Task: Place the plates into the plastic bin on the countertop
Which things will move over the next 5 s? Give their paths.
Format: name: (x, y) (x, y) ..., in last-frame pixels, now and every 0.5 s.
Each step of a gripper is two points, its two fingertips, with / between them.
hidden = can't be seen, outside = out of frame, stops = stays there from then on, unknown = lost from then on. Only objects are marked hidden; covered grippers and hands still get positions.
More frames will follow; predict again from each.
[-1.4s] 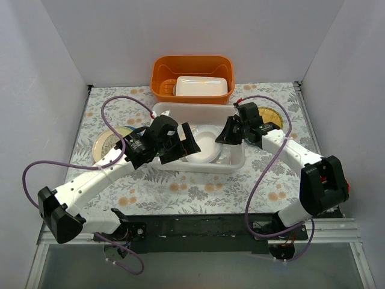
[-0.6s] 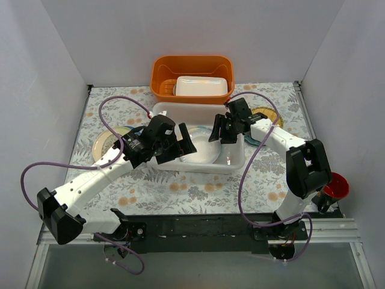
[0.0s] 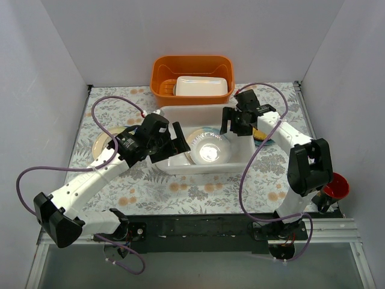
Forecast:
speckled glass plate: (115, 148) (115, 148) (114, 148) (114, 149) (114, 151) (114, 154) (116, 155) (116, 156) (115, 161) (114, 158) (116, 150)
robot's left gripper: (168, 156)/(189, 148) (157, 151)/(178, 141) (142, 155)/(160, 143) (116, 161)/(128, 143) (105, 157)/(119, 141) (115, 155)/(129, 147) (118, 160)/(129, 155) (119, 162)/(129, 158) (123, 160)/(124, 160) (123, 159)/(124, 159) (125, 145)/(126, 145)
robot's right gripper: (222, 133)/(238, 135) (216, 122)/(232, 123) (198, 128)/(215, 126) (166, 132)/(182, 128) (164, 138)/(180, 135) (167, 136)/(183, 132) (175, 137)/(192, 134) stops

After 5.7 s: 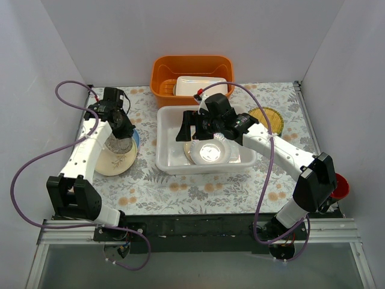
speckled glass plate: (119, 141) (140, 133) (171, 132) (191, 135) (198, 139) (202, 144) (204, 146) (206, 148) stops
robot's left gripper: (130, 136)/(131, 135) (151, 127)/(152, 127) (185, 129)/(186, 129) (204, 133)/(205, 133) (211, 137)/(213, 137) (213, 143)/(214, 143) (217, 149)/(218, 149) (214, 152)/(226, 151) (211, 151)/(230, 150) (202, 145)/(222, 143) (180, 139)/(200, 135)
robot's right gripper: (177, 139)/(192, 137) (181, 136)/(196, 135) (200, 133)/(215, 134) (222, 133)/(236, 137) (234, 132)/(248, 138) (234, 134)/(248, 139) (235, 134)/(249, 139) (236, 134)/(250, 139) (237, 134)/(251, 139) (237, 134)/(251, 139) (233, 135)/(247, 140)

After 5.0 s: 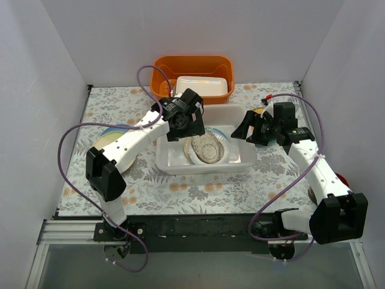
robot's left gripper: (178, 139)/(199, 135) (155, 142)/(176, 133) (136, 151)/(155, 140) (125, 162)/(139, 147) (113, 170)/(122, 152) (107, 170)/(114, 151) (102, 165)/(109, 146) (97, 164)/(104, 145) (91, 165)/(98, 146) (83, 167)/(92, 149) (87, 170)/(95, 152)
robot's right gripper: (232, 135)/(246, 139) (199, 133)/(214, 135) (172, 136)/(188, 135) (171, 138)/(187, 137) (171, 139)/(187, 137) (148, 145)/(164, 141) (131, 156)/(146, 152) (124, 164)/(139, 161) (125, 158)/(139, 157) (124, 146)/(138, 145) (125, 145)/(139, 144)

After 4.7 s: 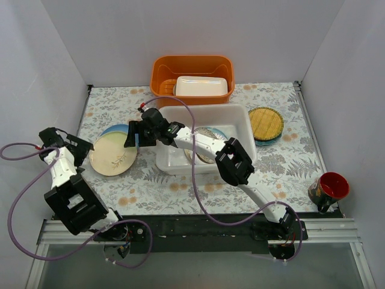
cream and green plate with twig motif: (113, 154) (113, 154) (112, 154) (112, 153) (112, 151) (112, 150) (112, 151) (112, 151) (111, 148) (113, 148) (118, 147)
robot's left gripper: (83, 169)/(92, 150) (90, 172)/(98, 154) (95, 173)/(102, 156) (98, 173)/(107, 156) (97, 169)/(105, 153) (98, 168)/(106, 152) (98, 170)/(108, 153) (93, 168)/(105, 150) (93, 169)/(105, 150) (95, 167)/(106, 149) (101, 163)/(111, 145)
robot's right gripper: (125, 146)/(139, 145) (124, 141)/(137, 141) (122, 143)/(135, 144) (122, 143)/(132, 144) (127, 141)/(129, 142) (130, 141)/(130, 141) (131, 142)/(131, 142) (130, 143)/(130, 143) (129, 140)/(130, 140) (132, 137)/(132, 137) (139, 137)/(139, 137)

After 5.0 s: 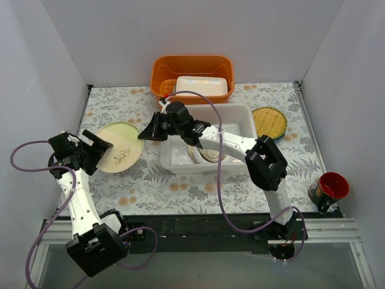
cream and green plate with twig motif: (119, 147) (127, 140) (141, 137) (155, 136) (167, 132) (184, 135) (203, 134) (211, 137) (212, 141) (212, 143) (210, 144)
robot's left gripper: (101, 162)/(111, 144) (110, 152)/(119, 135) (117, 146)/(125, 131) (121, 149)/(130, 135) (124, 150)/(132, 136) (132, 149)/(142, 136) (153, 150)/(164, 138) (162, 151)/(174, 140) (160, 144)/(173, 133) (150, 148)/(165, 136) (147, 151)/(163, 140)
robot's right gripper: (139, 137)/(140, 137) (151, 132)/(151, 132) (165, 130)/(165, 130) (179, 129)/(179, 129) (191, 126)/(191, 127) (208, 131)/(208, 131) (228, 131)/(228, 131) (236, 137)/(236, 137) (235, 142)/(236, 143) stops

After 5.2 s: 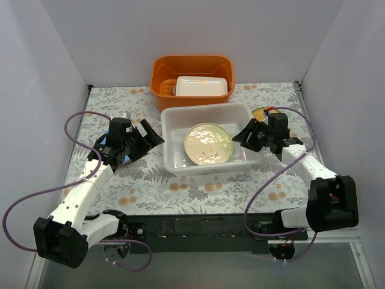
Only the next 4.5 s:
robot's left gripper: (147, 152)/(163, 140) (147, 153)/(163, 141) (135, 154)/(151, 141) (125, 164)/(136, 149) (116, 171)/(123, 153) (107, 167)/(115, 148) (107, 163)/(115, 144) stops
robot's right gripper: (233, 139)/(241, 144) (234, 128)/(245, 135) (223, 129)/(234, 135) (197, 140)/(209, 141) (153, 137)/(167, 135) (135, 143)/(148, 141) (133, 149)/(144, 149) (129, 158)/(140, 158) (127, 158)/(138, 160) (131, 158)/(134, 159)

